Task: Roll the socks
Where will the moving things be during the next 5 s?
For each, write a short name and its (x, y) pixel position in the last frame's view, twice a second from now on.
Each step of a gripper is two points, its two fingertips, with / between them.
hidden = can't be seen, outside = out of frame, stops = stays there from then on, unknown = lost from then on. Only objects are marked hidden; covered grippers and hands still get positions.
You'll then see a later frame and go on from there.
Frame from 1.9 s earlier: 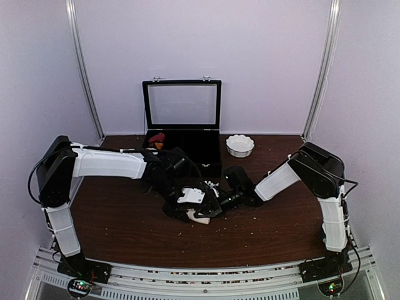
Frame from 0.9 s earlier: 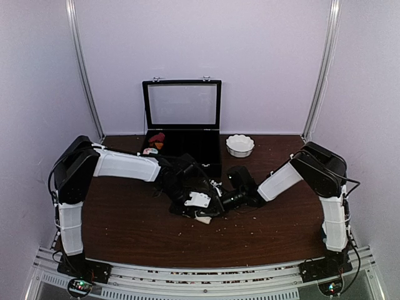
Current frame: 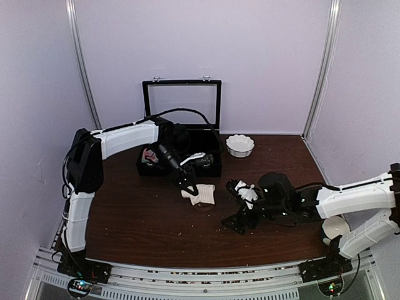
cream and brown sock roll: (201, 196) (200, 191) (200, 190) (200, 188) (202, 189) (201, 190) (203, 186) (194, 170) (191, 162) (184, 147) (167, 143)
left gripper: (194, 196)/(198, 193) (193, 190)/(197, 188) (193, 189)/(197, 187) (194, 188)/(197, 186) (196, 192)/(200, 189) (194, 194)/(198, 190) (186, 191)/(190, 187) (180, 181)/(184, 175) (180, 172)/(184, 166) (176, 154)/(180, 148) (161, 149)/(165, 144)
right gripper: (239, 234)/(222, 222) (236, 206)/(217, 189) (210, 197)/(213, 173) (202, 197)/(207, 171) (203, 196)/(211, 172) (204, 192)/(212, 175) (205, 185)/(211, 179) (197, 171)/(198, 166) (190, 164)/(191, 159) (194, 163)/(195, 159) (210, 160)/(210, 153)

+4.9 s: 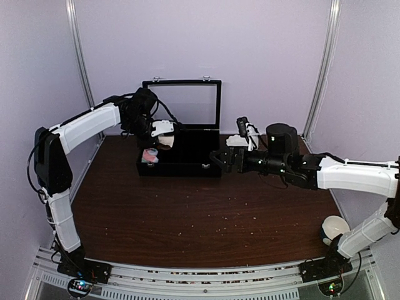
cream and brown sock roll: (165, 141) (177, 154) (187, 166) (188, 173) (191, 176) (202, 145) (192, 123) (185, 122) (181, 124) (172, 129) (168, 128)
left gripper: (160, 147)/(164, 142) (168, 162)/(172, 158) (175, 175)/(178, 171) (177, 180)/(180, 176) (178, 176)/(181, 172) (169, 137)/(173, 129) (175, 123)/(176, 115) (178, 117)/(178, 111) (179, 115)/(179, 111) (170, 123)/(172, 120) (167, 129)/(170, 124)
right gripper: (211, 158)/(210, 153) (201, 169)/(210, 154) (191, 176)/(205, 157) (187, 176)/(193, 167) (194, 178)/(195, 173) (209, 151)/(210, 147) (199, 131)/(200, 126) (190, 129)/(192, 125) (188, 131)/(190, 127) (202, 145)/(204, 140) (211, 160)/(214, 155)

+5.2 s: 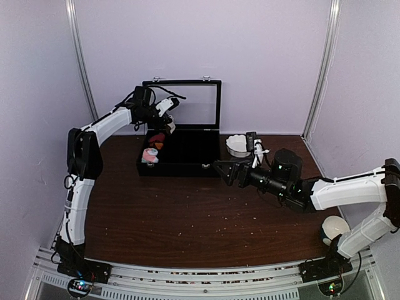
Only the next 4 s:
cream and brown sock roll: (169, 126) (172, 134) (177, 136) hidden (173, 139) stops
left gripper: (168, 130)/(171, 124) (171, 138)/(174, 132) (174, 141)/(179, 137) (173, 144)/(178, 139) (168, 146)/(174, 141) (144, 123)/(148, 117) (110, 170)/(113, 165) (108, 176)/(111, 166) (108, 180)/(111, 164)
right gripper: (212, 166)/(216, 161) (217, 171)/(220, 167) (223, 168)/(225, 163) (229, 166)/(230, 159) (234, 166)/(235, 159) (237, 158)/(236, 151) (281, 177)/(283, 159) (289, 178)/(291, 160) (296, 179)/(298, 161)

